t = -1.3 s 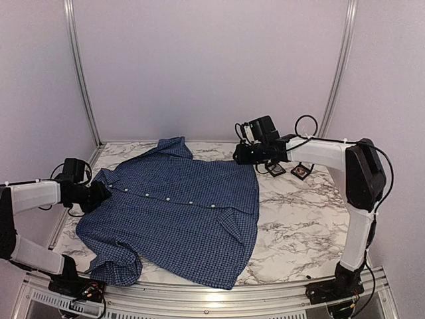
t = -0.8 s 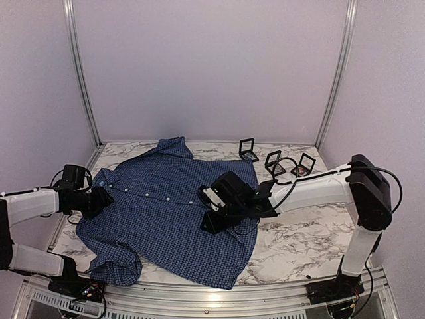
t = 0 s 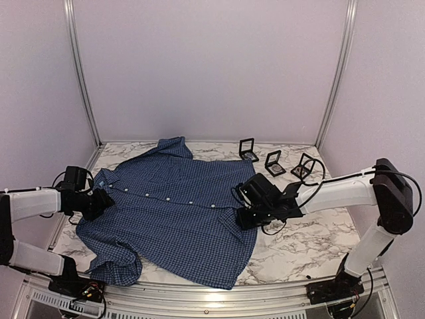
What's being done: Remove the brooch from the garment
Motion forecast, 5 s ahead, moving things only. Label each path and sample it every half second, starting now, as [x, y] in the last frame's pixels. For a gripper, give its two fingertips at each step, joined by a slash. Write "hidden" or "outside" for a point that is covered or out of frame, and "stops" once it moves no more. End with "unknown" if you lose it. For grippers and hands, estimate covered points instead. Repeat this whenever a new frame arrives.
left gripper: [115, 203]/[112, 201] [115, 203]/[112, 201] [115, 203]/[112, 201] [116, 204]/[113, 202] [116, 205]/[113, 203] [116, 205]/[114, 203] [116, 205]/[114, 203] [116, 204]/[114, 202] [117, 204]/[114, 202] [118, 198]/[115, 195] [131, 179]/[126, 176]
right gripper: [238, 227]/[240, 224] [235, 227]/[236, 225] [217, 233]/[219, 230] [223, 233]/[225, 230] [228, 240]/[230, 237] [233, 246]/[235, 244] [240, 243]/[241, 241] [250, 239]/[251, 236] [250, 233]/[251, 230] [239, 225]/[240, 222] [233, 202]/[235, 198]

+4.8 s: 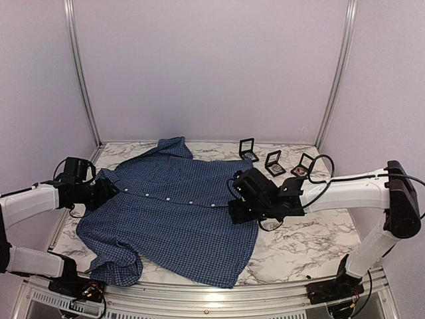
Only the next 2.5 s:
left gripper: [120, 191]/[116, 188] [145, 164]/[139, 160] [151, 143]/[143, 141] [149, 134]/[142, 133] stops
right gripper: [232, 222]/[232, 218] [234, 177]/[238, 173] [243, 161]/[249, 159] [242, 154]/[252, 153] [242, 152]/[252, 150] [242, 152]/[252, 149]

